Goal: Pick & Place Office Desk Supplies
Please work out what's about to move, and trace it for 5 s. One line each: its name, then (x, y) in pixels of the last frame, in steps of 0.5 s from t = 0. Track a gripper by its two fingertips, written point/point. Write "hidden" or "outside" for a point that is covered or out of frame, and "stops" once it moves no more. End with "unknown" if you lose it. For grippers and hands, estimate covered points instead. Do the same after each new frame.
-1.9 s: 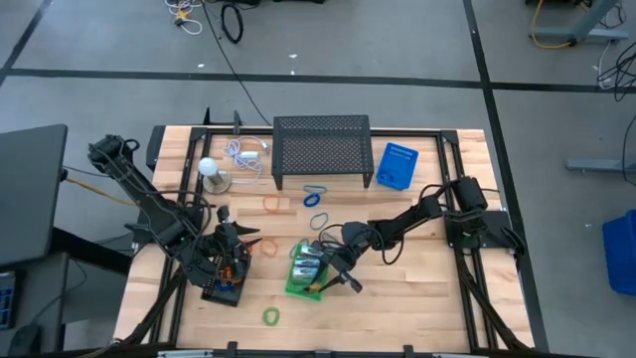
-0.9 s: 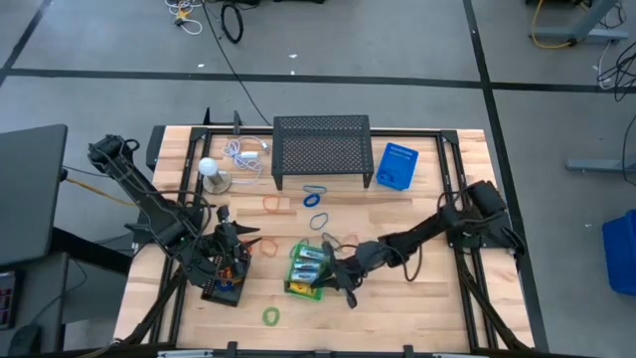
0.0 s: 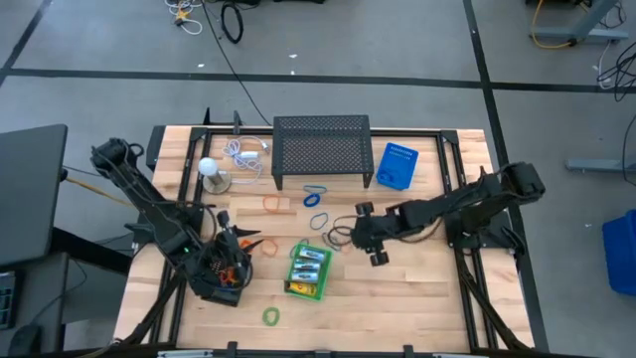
robot's left gripper: (261, 232)/(264, 240) (268, 220)/(271, 227) (271, 208)/(275, 215) (278, 193)/(282, 200) (277, 189)/(281, 195) (273, 193)/(276, 200) (264, 192)/(267, 199) (263, 194)/(267, 200) (265, 193)/(269, 200) (295, 201)/(295, 208) (300, 201)/(299, 214)
robot's right gripper: (357, 244)/(354, 232) (360, 224)/(357, 214) (370, 208)/(367, 197) (384, 198)/(381, 187) (376, 197)/(374, 186) (352, 201)/(349, 190) (332, 202)/(327, 192) (321, 202)/(317, 192) (323, 209)/(319, 202) (329, 219)/(324, 211) (347, 202)/(344, 190)

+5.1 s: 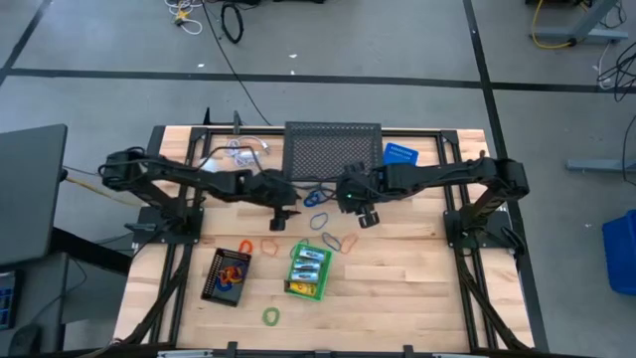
robot's left gripper: (302, 199)/(301, 212) (305, 198)/(302, 212) (295, 187)/(293, 201) (302, 210)/(298, 223) (304, 206)/(300, 219) (307, 199)/(303, 211) (307, 198)/(304, 210) (304, 195)/(301, 206) (302, 207)/(301, 211) (299, 210)/(299, 210) (299, 202)/(299, 203)
robot's right gripper: (352, 203)/(348, 189) (362, 194)/(360, 180) (365, 188)/(364, 173) (365, 188)/(364, 173) (365, 188)/(364, 173) (365, 188)/(364, 173) (364, 189)/(363, 174) (364, 192)/(363, 177) stops

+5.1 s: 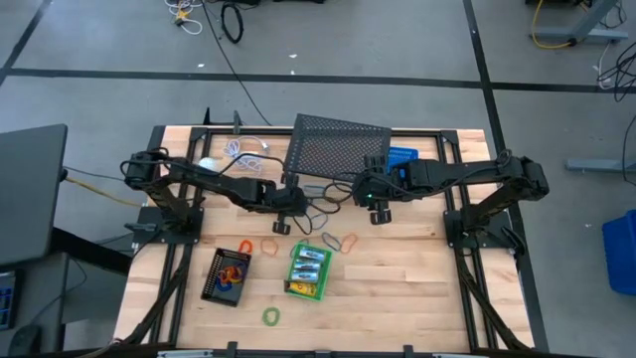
thick blue hair tie: hidden (306, 202) (289, 213) (263, 231) (237, 249) (231, 276) (228, 283) (230, 290) stops
robot's left gripper: (300, 204)/(300, 204) (301, 204)/(301, 205) (287, 214)/(287, 215) (258, 236)/(258, 236) (230, 254)/(230, 254) (222, 274)/(222, 275) (222, 280)/(223, 285) (231, 262)/(234, 273) (264, 234)/(267, 246) (298, 226)/(299, 239) (302, 202)/(304, 214)
robot's right gripper: (364, 197)/(363, 182) (364, 203)/(363, 188) (365, 210)/(363, 195) (360, 211)/(358, 196) (357, 211)/(356, 196) (356, 211)/(354, 196) (356, 213)/(354, 198) (357, 225)/(354, 210) (359, 240)/(354, 227) (361, 240)/(355, 228) (362, 244)/(355, 233)

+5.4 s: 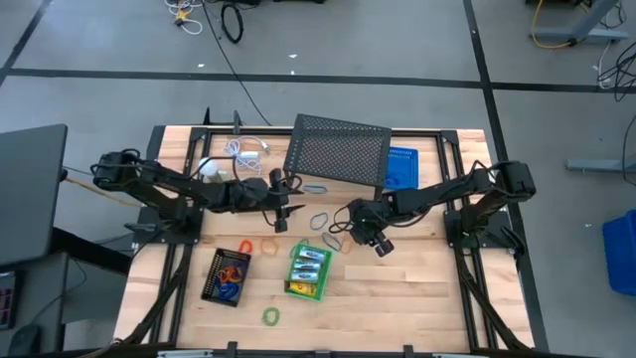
robot's right gripper: (360, 242)/(354, 232) (357, 252)/(351, 242) (354, 247)/(354, 246) (355, 235)/(355, 234) (360, 238)/(360, 236) (357, 256)/(352, 243) (359, 260)/(353, 250) (355, 253)/(354, 252) (354, 241)/(354, 241) (348, 239)/(348, 239) (343, 217)/(343, 217)

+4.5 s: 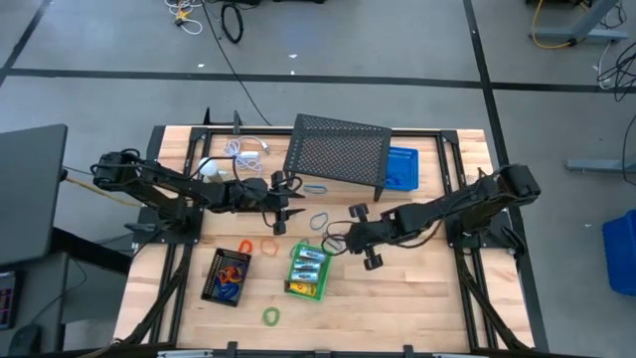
robot's left gripper: (305, 198)/(306, 210) (305, 198)/(306, 210) (306, 198)/(306, 210) (306, 199)/(306, 211) (306, 199)/(306, 211) (306, 200)/(306, 212) (306, 200)/(306, 212) (305, 200)/(306, 211) (304, 200)/(304, 212) (281, 206)/(283, 217) (269, 207)/(271, 217)
robot's right gripper: (348, 239)/(348, 239) (343, 217)/(343, 217) (361, 175)/(361, 175) (392, 149)/(392, 149) (406, 157)/(406, 157) (400, 169)/(402, 167) (396, 169)/(404, 162) (392, 180)/(399, 170) (385, 201)/(389, 190) stops

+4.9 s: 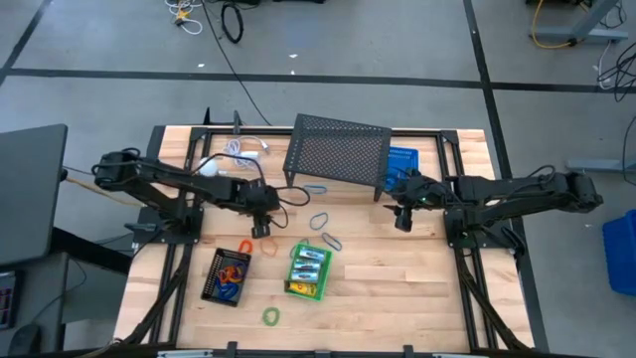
robot's left gripper: (271, 207)/(272, 217) (268, 205)/(268, 215) (271, 208)/(272, 209) (280, 210)/(280, 211) (297, 204)/(297, 204) (322, 213)/(322, 213) (332, 215)/(332, 215) (344, 219)/(344, 219) stops
robot's right gripper: (384, 206)/(386, 193) (383, 206)/(386, 193) (383, 206)/(386, 193) (381, 205)/(384, 192) (372, 214)/(372, 200) (359, 219)/(356, 204) (351, 220)/(348, 205) (348, 218)/(346, 203) (347, 213)/(346, 206) stops

